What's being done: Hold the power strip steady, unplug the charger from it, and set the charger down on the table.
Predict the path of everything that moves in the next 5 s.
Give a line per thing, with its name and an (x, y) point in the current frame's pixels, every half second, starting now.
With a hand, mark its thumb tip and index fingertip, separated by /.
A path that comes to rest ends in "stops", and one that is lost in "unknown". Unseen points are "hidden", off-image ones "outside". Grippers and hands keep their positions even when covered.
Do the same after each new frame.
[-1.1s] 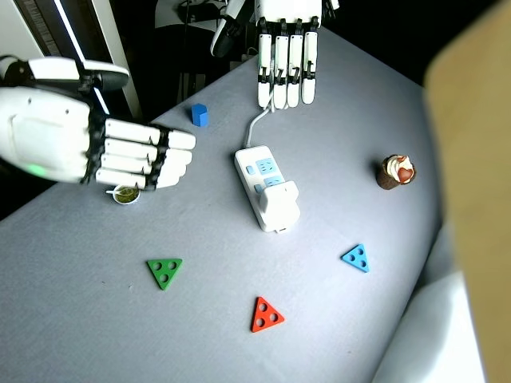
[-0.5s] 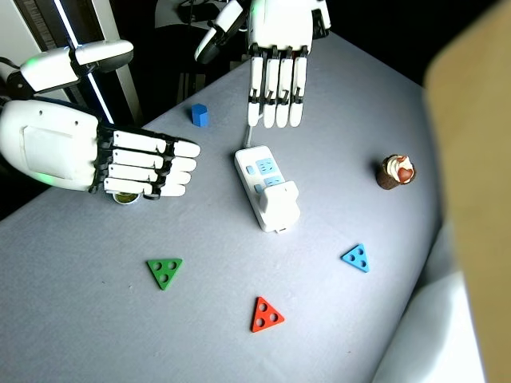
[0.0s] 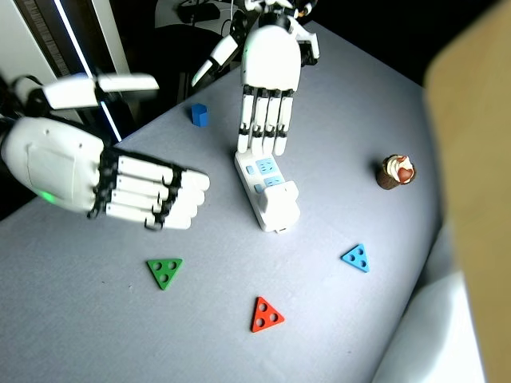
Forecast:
white charger: (279, 199) (279, 199) (279, 199) (279, 199) (279, 199) (279, 199) (279, 199) (279, 200) (276, 201) (277, 198) (269, 192)
left robot hand: (157, 86)/(208, 182) (186, 164)/(212, 245) (212, 180)/(240, 250) (237, 173)/(272, 237) (250, 173)/(289, 229) (260, 174)/(298, 226) (265, 177)/(301, 220) (268, 181)/(300, 215) (269, 189)/(290, 215) (269, 186)/(290, 211) (262, 182)/(284, 204)
right robot hand: (194, 85)/(242, 152) (198, 101)/(243, 164) (201, 110)/(245, 171) (201, 114)/(244, 174) stops

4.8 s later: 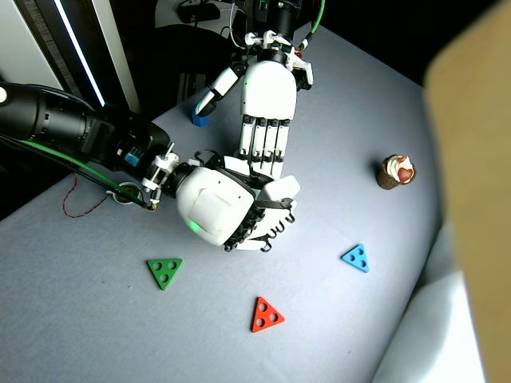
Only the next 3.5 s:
white charger: (279, 194) (255, 190) (231, 186) (208, 196) (190, 204) (180, 205) stops
left robot hand: (271, 183)/(292, 207) (249, 182)/(271, 200) (228, 181)/(250, 194) (208, 190)/(233, 202) (180, 200)/(226, 218) (161, 185)/(220, 221) (162, 139)/(215, 203) (163, 92)/(209, 186)
right robot hand: (198, 114)/(242, 173) (198, 114)/(242, 173) (197, 114)/(242, 173) (197, 114)/(242, 173) (197, 113)/(242, 173) (199, 109)/(245, 170) (202, 97)/(254, 161) (206, 86)/(263, 153)

